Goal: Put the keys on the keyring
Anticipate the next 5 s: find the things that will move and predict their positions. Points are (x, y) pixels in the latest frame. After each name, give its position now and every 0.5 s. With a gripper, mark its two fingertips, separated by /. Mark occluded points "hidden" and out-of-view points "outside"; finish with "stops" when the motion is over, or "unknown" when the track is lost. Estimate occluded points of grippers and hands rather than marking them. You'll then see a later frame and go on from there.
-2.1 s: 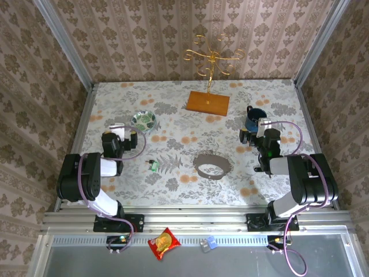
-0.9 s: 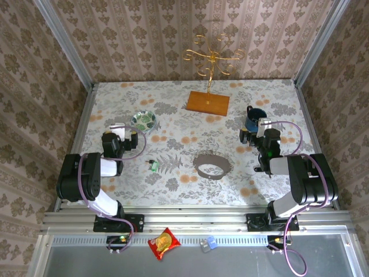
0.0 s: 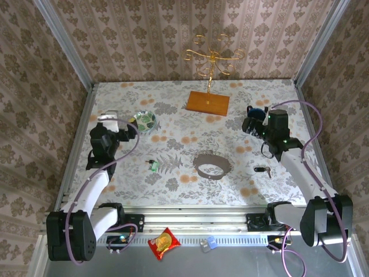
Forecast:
metal keyring plate: (212, 166) (212, 166) (212, 166) (212, 166) (212, 166) (212, 166) (210, 165) (181, 165) (185, 164) (188, 167) (193, 172)
robot's left gripper: (111, 119)/(132, 119) (158, 134)/(175, 141) (182, 158)/(195, 164) (189, 163)/(196, 165) (193, 164)/(197, 165) (194, 166)/(195, 166) (195, 160)/(196, 161) (188, 153)/(188, 153) (190, 157)/(189, 157) (193, 159)/(193, 160) (194, 163)/(194, 163)
robot's right gripper: (247, 123)/(263, 127) (225, 160)/(238, 161) (224, 167)/(235, 168) (223, 164)/(235, 165) (224, 164)/(235, 165) (224, 163)/(236, 164) (224, 155)/(237, 154) (215, 150)/(223, 143) (201, 165)/(204, 156) (197, 167)/(198, 162) (195, 165)/(197, 160)

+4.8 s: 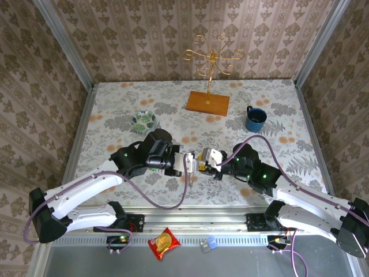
metal keyring plate: (190, 170) (196, 175) (194, 173) (194, 174) (193, 176) (192, 179) (192, 180) (193, 182) (192, 182) (190, 181) (189, 180)
robot's left gripper: (193, 161)/(193, 162) (194, 165)/(194, 165) (193, 165)/(193, 166) (192, 166)/(192, 167) (190, 167)/(190, 167) (190, 167)/(190, 167) (190, 167)/(190, 168) (189, 170)/(189, 170) (189, 169)/(189, 170) (188, 165)/(188, 171) (184, 166)/(185, 173)
robot's right gripper: (196, 165)/(197, 159) (195, 166)/(197, 161) (194, 166)/(195, 165) (194, 167)/(194, 167) (194, 168)/(194, 167) (193, 169)/(194, 166) (193, 171)/(193, 167) (192, 170)/(192, 168) stops

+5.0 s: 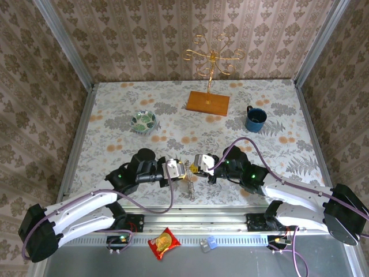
metal keyring plate: (189, 180) (190, 181) (184, 164) (180, 153) (175, 153) (173, 157) (174, 159) (172, 162) stops
robot's left gripper: (184, 167)/(185, 173) (187, 168)/(187, 168) (184, 156)/(184, 156) (176, 136)/(177, 136) (171, 140)/(172, 140) (172, 149)/(172, 149) (174, 151)/(174, 150) (174, 153)/(175, 152) (174, 154)/(175, 153) (174, 155)/(175, 155) (173, 155)/(177, 149)
robot's right gripper: (190, 169)/(190, 168) (190, 169)/(190, 168) (195, 166)/(197, 158) (198, 149)/(203, 143) (183, 163)/(185, 157) (175, 160)/(178, 154) (174, 159)/(176, 154) (177, 159)/(179, 155) (175, 159)/(178, 155) (175, 157)/(177, 153) (174, 155)/(175, 154)

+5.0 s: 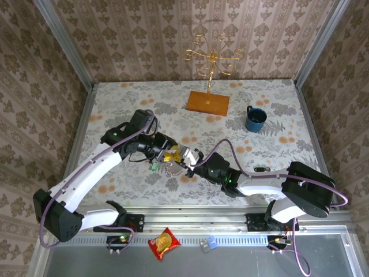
metal keyring plate: (175, 162) (183, 166) (183, 170) (183, 174) (185, 176) (188, 176) (189, 176) (189, 175) stops
robot's left gripper: (172, 155)/(177, 148) (153, 132)/(160, 132) (172, 152)/(175, 163) (181, 164)/(182, 171) (184, 169)/(184, 171) (185, 171)/(185, 172) (186, 168)/(186, 168) stops
robot's right gripper: (174, 155)/(175, 154) (183, 157)/(183, 156) (187, 166)/(187, 165) (186, 168)/(186, 167) (186, 170)/(186, 170) (190, 172)/(191, 165) (194, 172)/(196, 166) (193, 173)/(194, 167) (190, 170)/(191, 165) (190, 168)/(190, 167) (188, 169)/(188, 169)

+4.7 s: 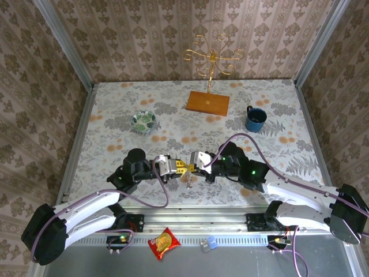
metal keyring plate: (190, 173) (190, 173) (189, 171) (186, 165) (186, 163) (187, 162) (187, 163) (188, 163) (189, 165) (190, 167) (190, 168)
key with black tag: hidden hidden (263, 171) hidden (263, 171) (263, 171) (263, 171) (263, 171) (262, 170) (256, 170) (248, 170)
robot's left gripper: (187, 166)/(187, 169) (188, 170)/(188, 170) (187, 165)/(187, 165) (184, 158)/(184, 159) (184, 157)/(184, 158) (185, 157)/(185, 157) (185, 157)/(185, 158) (186, 157)/(186, 158) (187, 159)/(187, 159) (188, 160)/(188, 161) (188, 162)/(189, 162)
robot's right gripper: (189, 168)/(189, 168) (188, 171)/(189, 167) (206, 165)/(212, 157) (241, 155)/(250, 156) (243, 154)/(255, 157) (243, 151)/(256, 153) (259, 153)/(274, 159) (258, 158)/(272, 164) (260, 162)/(269, 168) (255, 162)/(258, 164) (241, 165)/(241, 165)

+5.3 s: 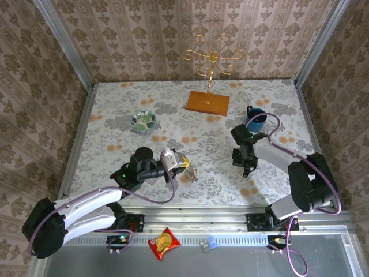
metal keyring plate: (190, 168) (190, 168) (191, 169) (191, 170) (191, 170) (193, 168) (194, 165) (194, 162) (194, 161) (196, 167) (196, 168)
key with black tag: (247, 170) (247, 170) (247, 170) (247, 170) (246, 170) (236, 160) hidden (206, 168) (205, 173) (204, 175) (201, 175)
robot's left gripper: (189, 162)/(189, 163) (189, 162)/(189, 163) (190, 164)/(190, 164) (190, 163)/(190, 164) (190, 163)/(190, 164) (192, 163)/(192, 163) (194, 157)/(194, 158) (193, 154)/(193, 154) (192, 154)/(193, 154) (195, 159)/(195, 159) (196, 162)/(196, 162)
robot's right gripper: (240, 164)/(242, 164) (248, 163)/(255, 165) (247, 166)/(253, 168) (247, 167)/(250, 168) (248, 166)/(249, 166) (244, 156)/(244, 156) (223, 152)/(224, 151) (208, 164)/(209, 163) (203, 164)/(203, 164) (207, 159)/(207, 159) (203, 161)/(203, 161)

